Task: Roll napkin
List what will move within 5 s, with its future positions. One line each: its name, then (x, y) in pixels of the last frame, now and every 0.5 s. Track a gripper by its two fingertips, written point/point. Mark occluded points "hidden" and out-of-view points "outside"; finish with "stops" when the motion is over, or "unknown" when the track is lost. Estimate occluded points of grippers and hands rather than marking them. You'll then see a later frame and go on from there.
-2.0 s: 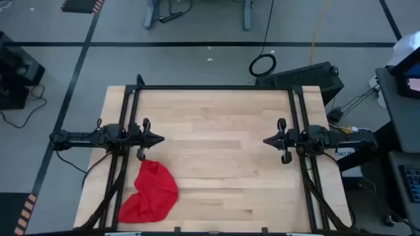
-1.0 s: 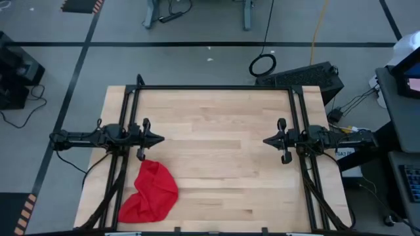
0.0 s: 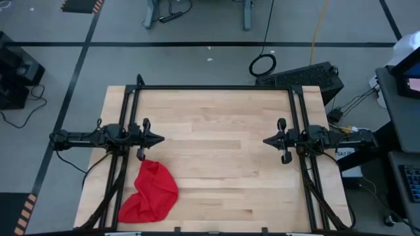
robot's left gripper: (165, 139)/(165, 140) (165, 139)/(165, 140) (165, 139)/(165, 140) (165, 139)/(165, 140) (163, 138)/(163, 139) (157, 147)/(157, 148) (162, 160)/(162, 161) (158, 173)/(160, 176) (157, 173)/(161, 178) (159, 176)/(160, 177) (167, 177)/(167, 178)

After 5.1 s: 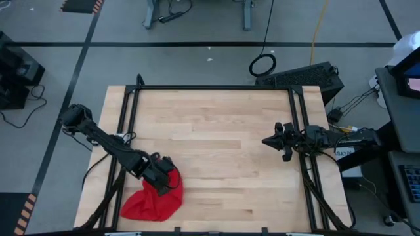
red cloth napkin: (156, 195) (175, 178) (188, 166) (194, 157) stops
robot's left gripper: (170, 176)/(170, 176) (183, 154)/(183, 154) (194, 143)/(195, 144) (195, 134)/(196, 135) (194, 136)/(194, 137) (193, 133)/(195, 137) (192, 135)/(196, 141) (195, 138)/(198, 145) (191, 139)/(194, 145) (191, 134)/(194, 141) (191, 130)/(194, 137)
robot's right gripper: (262, 142)/(262, 142) (264, 143)/(264, 143) (255, 148)/(255, 148) (237, 156)/(237, 151) (213, 159)/(215, 152) (205, 150)/(208, 142) (207, 142)/(208, 142) (208, 142)/(208, 142) (210, 143)/(212, 137) (210, 134)/(210, 134) (210, 129)/(210, 129)

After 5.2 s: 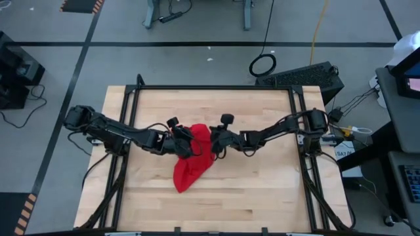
robot's left gripper: (191, 129)/(194, 135) (190, 130)/(194, 139) (191, 133)/(193, 143) (192, 135)/(194, 140) (193, 132)/(194, 136) (193, 135)/(194, 140) (186, 139)/(188, 143) (201, 140)/(204, 147) (203, 132)/(203, 132) (202, 125)/(202, 125) (205, 121)/(205, 121)
robot's right gripper: (210, 127)/(210, 127) (209, 125)/(209, 125) (212, 137)/(212, 136) (210, 151)/(211, 142) (208, 156)/(209, 146) (210, 147)/(210, 145) (214, 137)/(214, 137) (213, 136)/(213, 136) (215, 137)/(215, 137) (225, 142)/(226, 137) (218, 153)/(220, 146)

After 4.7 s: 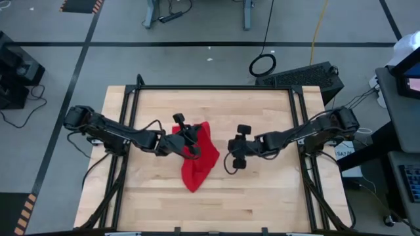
red cloth napkin: (198, 153) (199, 149) (200, 146) (204, 136) (205, 130) (204, 125) (204, 125) (204, 128) stops
robot's left gripper: (202, 124)/(202, 124) (204, 119)/(204, 119) (203, 110)/(203, 110) (201, 99)/(202, 99) (197, 92)/(198, 92) (192, 85)/(192, 85) (194, 89)/(195, 89) (194, 100)/(194, 100) (193, 107)/(193, 107) (193, 108)/(193, 108) (191, 111)/(191, 111)
robot's right gripper: (229, 149)/(230, 143) (215, 160)/(216, 152) (208, 174)/(208, 168) (215, 156)/(215, 155) (220, 158)/(220, 152) (213, 165)/(211, 156) (212, 162)/(212, 161) (224, 166)/(224, 166) (218, 160)/(218, 155) (208, 154)/(209, 146) (218, 143)/(218, 141)

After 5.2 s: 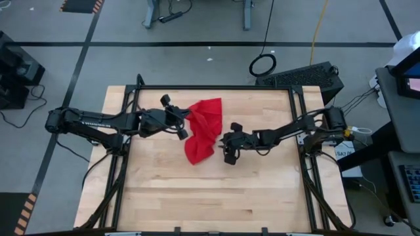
red cloth napkin: (204, 130) (204, 131) (206, 134) (207, 135) (207, 135) (207, 136) (207, 138) (207, 140) (207, 142) (207, 144) (212, 135)
robot's left gripper: (192, 109)/(192, 110) (196, 108)/(196, 108) (198, 115)/(198, 115) (197, 114)/(197, 114) (197, 112)/(197, 112) (198, 118)/(198, 118) (197, 115)/(197, 115) (197, 112)/(197, 112) (197, 120)/(197, 120) (195, 117)/(195, 117) (192, 104)/(192, 104)
robot's right gripper: (218, 147)/(219, 142) (208, 156)/(210, 149) (216, 156)/(216, 155) (221, 160)/(222, 154) (226, 156)/(228, 149) (212, 162)/(213, 156) (208, 160)/(208, 159) (212, 157)/(212, 156) (218, 170)/(218, 163) (226, 171)/(227, 166) (220, 165)/(220, 165)

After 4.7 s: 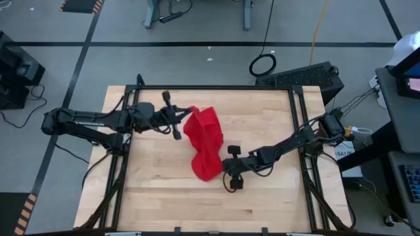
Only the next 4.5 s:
red cloth napkin: (205, 142) (218, 129) (227, 127) (230, 136) (233, 145) (233, 148) (231, 148) (229, 137) (226, 121) (224, 105)
robot's left gripper: (193, 109)/(193, 109) (192, 102)/(192, 102) (194, 101)/(194, 101) (196, 145)/(196, 145) (200, 148)/(200, 148) (198, 164)/(198, 164) (194, 172)/(194, 172) (199, 161)/(199, 161) (210, 108)/(210, 108) (184, 78)/(184, 79)
robot's right gripper: (222, 170)/(222, 169) (231, 143)/(231, 143) (251, 110)/(251, 110) (240, 163)/(240, 163) (243, 173)/(244, 169) (239, 170)/(240, 165) (245, 176)/(246, 171) (243, 173)/(243, 173) (266, 120)/(266, 120) (280, 87)/(280, 87)

